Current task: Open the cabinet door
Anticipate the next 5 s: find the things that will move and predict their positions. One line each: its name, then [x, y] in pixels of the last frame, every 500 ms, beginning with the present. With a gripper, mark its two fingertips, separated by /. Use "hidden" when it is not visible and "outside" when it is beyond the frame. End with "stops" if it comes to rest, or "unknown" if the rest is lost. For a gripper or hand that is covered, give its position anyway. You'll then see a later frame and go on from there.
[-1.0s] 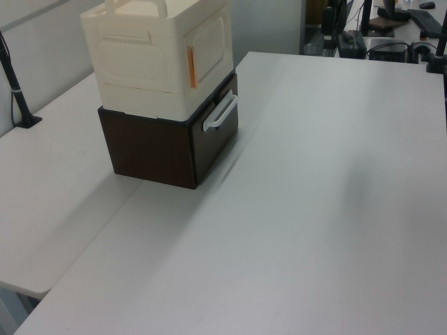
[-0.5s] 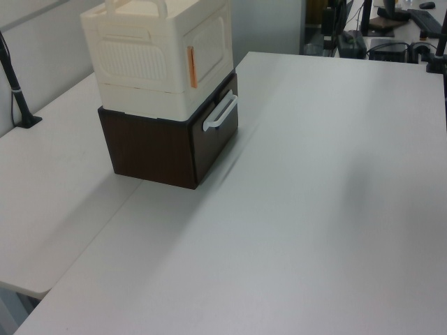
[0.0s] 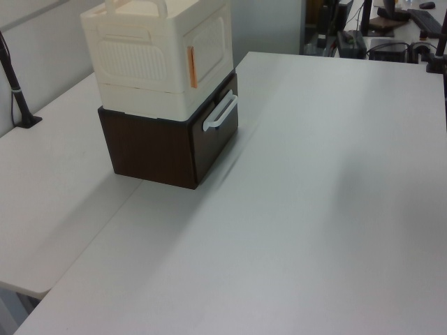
gripper: [329, 34]/[322, 48] [296, 39]/[289, 53] [250, 30]/[237, 40] [219, 40]/[204, 51] [205, 41]/[192, 55] [200, 49]/[192, 59] [198, 53]/[190, 63] [197, 60]/[190, 68] [194, 63]/[192, 66] [195, 63]/[193, 66] [216, 65]/[213, 69]

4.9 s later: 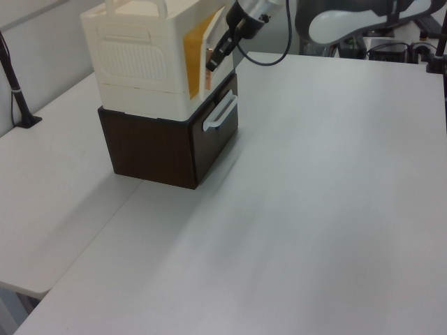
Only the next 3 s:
cream cabinet door with copper handle: [214, 52] [229, 52] [238, 48] [241, 47] [242, 46] [254, 43] [268, 34]
gripper: [213, 65]/[210, 68] [251, 59]/[238, 71] [275, 20]/[258, 34] [275, 7]/[258, 19] [240, 17]/[225, 26] [250, 38]/[235, 50] [282, 38]/[268, 52]

